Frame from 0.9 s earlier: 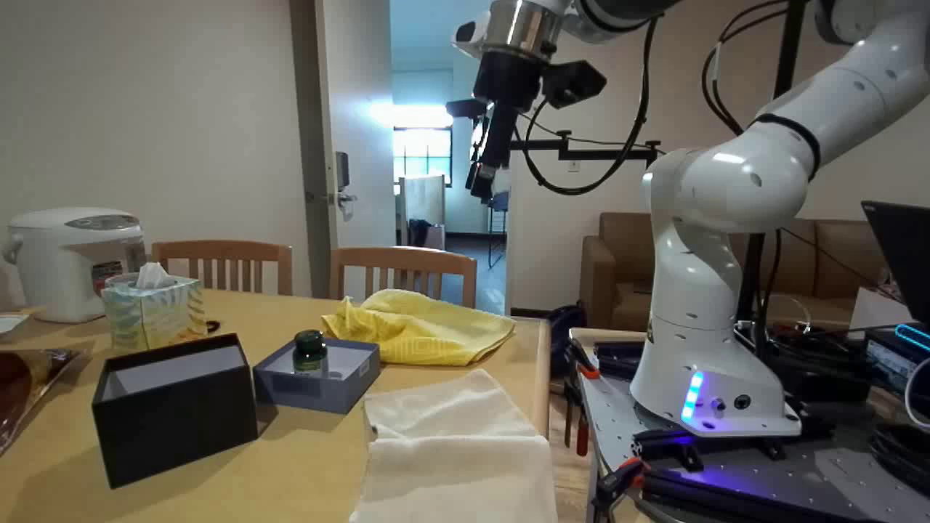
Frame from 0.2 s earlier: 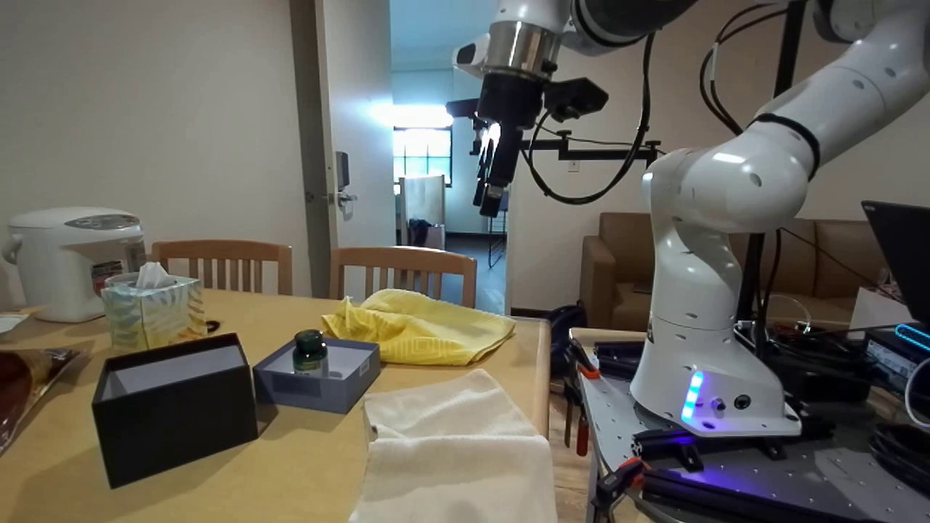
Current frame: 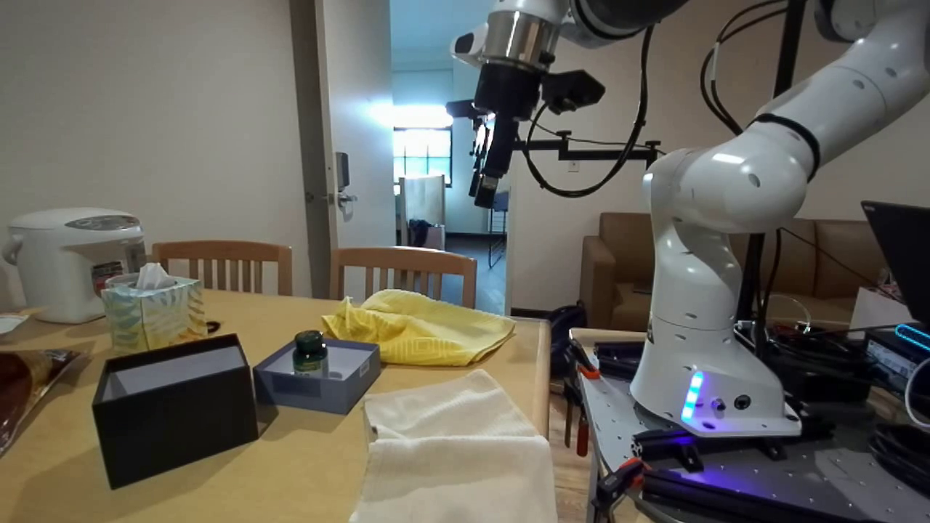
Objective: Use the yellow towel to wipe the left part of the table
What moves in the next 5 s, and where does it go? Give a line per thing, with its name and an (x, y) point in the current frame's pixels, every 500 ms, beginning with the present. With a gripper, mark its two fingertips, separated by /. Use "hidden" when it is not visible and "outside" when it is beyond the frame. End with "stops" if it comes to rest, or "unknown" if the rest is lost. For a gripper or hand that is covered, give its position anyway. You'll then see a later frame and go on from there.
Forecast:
gripper: (476, 197)/(481, 206) (459, 158)/(455, 172) (440, 191)/(433, 203) (423, 224)/(415, 234) (436, 222)/(429, 228) (405, 241)/(391, 247) (411, 275)/(395, 286) (409, 276)/(394, 286) (386, 302)/(365, 316) (375, 340)/(357, 352) (362, 340)/(355, 343)

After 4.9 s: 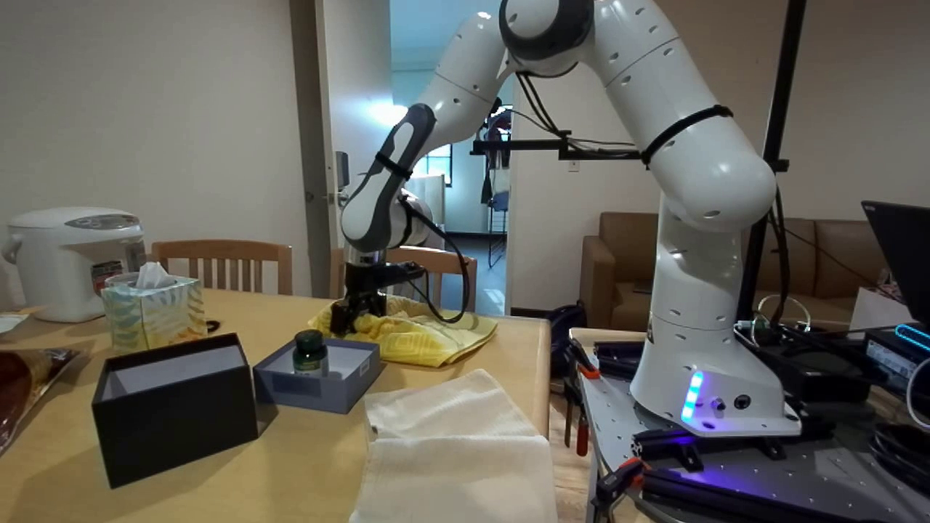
yellow towel: (405, 331) (429, 333) (452, 336) (489, 345) (493, 347) (454, 341) (393, 325) (351, 307) (350, 309) (374, 319) (395, 320)
gripper: (362, 341)/(353, 345) (381, 330)/(381, 330) (413, 335)/(413, 335) (445, 353)/(445, 353) (452, 354)/(452, 355) (404, 351)/(403, 351) (355, 321)/(355, 321) (318, 268)/(318, 268) (326, 305)/(326, 305) (353, 322)/(353, 323) (389, 328)/(389, 328)

